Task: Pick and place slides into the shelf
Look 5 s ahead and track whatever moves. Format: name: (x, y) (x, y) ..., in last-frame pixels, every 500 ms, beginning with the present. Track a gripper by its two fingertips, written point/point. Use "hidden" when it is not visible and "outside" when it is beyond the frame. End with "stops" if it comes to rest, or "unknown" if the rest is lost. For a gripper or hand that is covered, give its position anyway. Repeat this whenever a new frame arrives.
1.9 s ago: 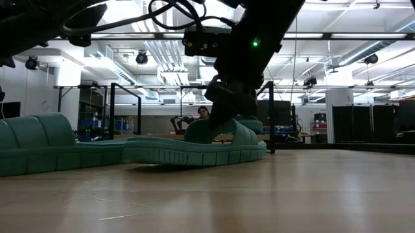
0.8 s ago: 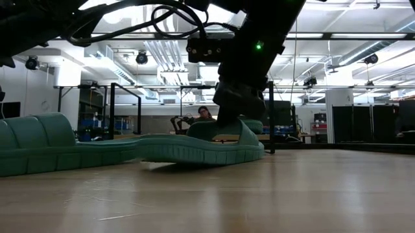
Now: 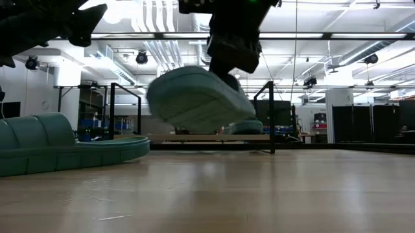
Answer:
green slide sandal: (198, 100) (200, 75) (193, 26) (185, 27) (191, 67) (202, 83) (201, 95) (204, 103) (206, 110) (206, 117) (207, 122)
robot's right gripper: (209, 79)/(209, 78) (206, 59)/(206, 59) (198, 3)/(198, 3) (186, 11)/(186, 11) (189, 54)/(189, 54) (204, 70)/(204, 70) (202, 87)/(202, 87) (204, 99)/(204, 99) (204, 100)/(204, 100) (205, 109)/(205, 109) (207, 113)/(208, 112)

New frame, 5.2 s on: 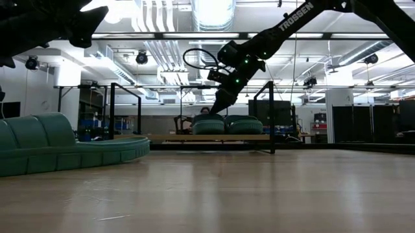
robot's right gripper: (209, 114)/(209, 113) (209, 109)/(210, 107) (205, 104)/(204, 100) (210, 112)/(209, 107) (213, 114)/(212, 109) (216, 117)/(216, 113) (215, 114)/(215, 114) (217, 112)/(217, 112) (219, 114)/(219, 114) (220, 116)/(220, 113) (205, 110)/(205, 105)

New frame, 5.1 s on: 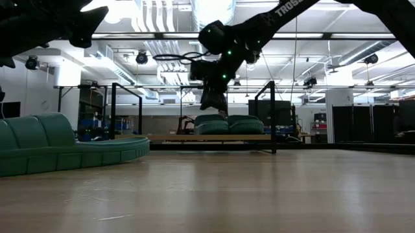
robot's left gripper: (107, 11)/outside (107, 10)/outside (107, 10)/outside (107, 10)/outside (107, 10)/outside (107, 10)/outside (107, 10)/outside (107, 11)/outside (107, 11)/outside (110, 19)/(100, 7) (112, 21)/(101, 11)
robot's right gripper: (200, 108)/(200, 102) (199, 111)/(199, 106) (202, 116)/(201, 111) (203, 115)/(203, 115) (206, 113)/(206, 113) (206, 114)/(206, 114) (205, 115)/(206, 112) (188, 98)/(190, 97) (155, 20)/(157, 23) outside outside

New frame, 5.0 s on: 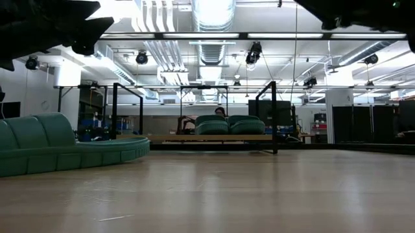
green slide sandal: (57, 147) (57, 147) (57, 147) (57, 147) (57, 147) (55, 147) (53, 147) (52, 147) (48, 145) (46, 124) (66, 80)
robot's left gripper: (112, 21)/(101, 11) (123, 30)/(112, 13) (115, 43)/(93, 12) (83, 74)/(59, 34) (82, 108)/(59, 74) (52, 120)/(23, 80) (46, 133)/(18, 94) (43, 139)/(18, 101) (31, 125)/(22, 110) (16, 87)/(16, 86) (83, 39)/(83, 39)
robot's right gripper: outside (292, 1)/(291, 2) (288, 6)/(288, 6) (287, 7)/(287, 8) (287, 8)/(287, 9) (287, 9)/(287, 9) (287, 9)/(287, 9) (287, 9)/(287, 9) (287, 9)/(287, 9) (287, 9)/(287, 9) (289, 3)/(288, 4)

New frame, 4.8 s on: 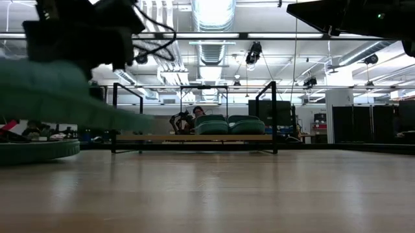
green slide sandal: (52, 97) (87, 72) (109, 70) (108, 62) (106, 55) (102, 49) (100, 46) (100, 46) (106, 45) (123, 48) (145, 54)
robot's left gripper: (54, 55)/(54, 55) (118, 41)/(118, 41) (140, 39)/(139, 39) (135, 30)/(135, 30) (136, 27)/(136, 27) (135, 23)/(135, 23) (131, 18)/(131, 18) (130, 18)/(130, 17) (129, 24)/(120, 10) (128, 4)/outside (123, 14)/(113, 1)
robot's right gripper: (287, 9)/(287, 9) outside (269, 0)/outside (255, 14)/(248, 2) (203, 72)/(197, 50) (191, 78)/(185, 56) (188, 76)/(185, 61) (187, 71)/(186, 66) (191, 78)/(190, 73) (199, 83)/(198, 78) (201, 76)/(202, 72)

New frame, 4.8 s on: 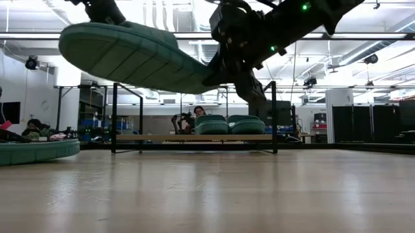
green slide sandal: (138, 58) (155, 47) (171, 42) (185, 41) (199, 40) (204, 40) (204, 40) (200, 40) (191, 40) (183, 44) (174, 48)
robot's left gripper: (116, 1)/outside (124, 20)/(118, 13) (133, 8)/(126, 3) (155, 10)/(149, 15) outside/(155, 4) (175, 17)/(169, 28) (177, 16)/(173, 22) (183, 21)/(183, 22) (172, 15)/(172, 15) (166, 18)/(167, 18) (161, 35)/(162, 36)
robot's right gripper: (204, 81)/(203, 76) (202, 73)/(203, 70) (227, 68)/(228, 65) (245, 63)/(246, 61) (245, 70)/(245, 67) (245, 69)/(245, 67) (245, 69)/(245, 66) (245, 69)/(245, 66) (245, 70)/(247, 63) (248, 53)/(255, 51) outside/(255, 6)

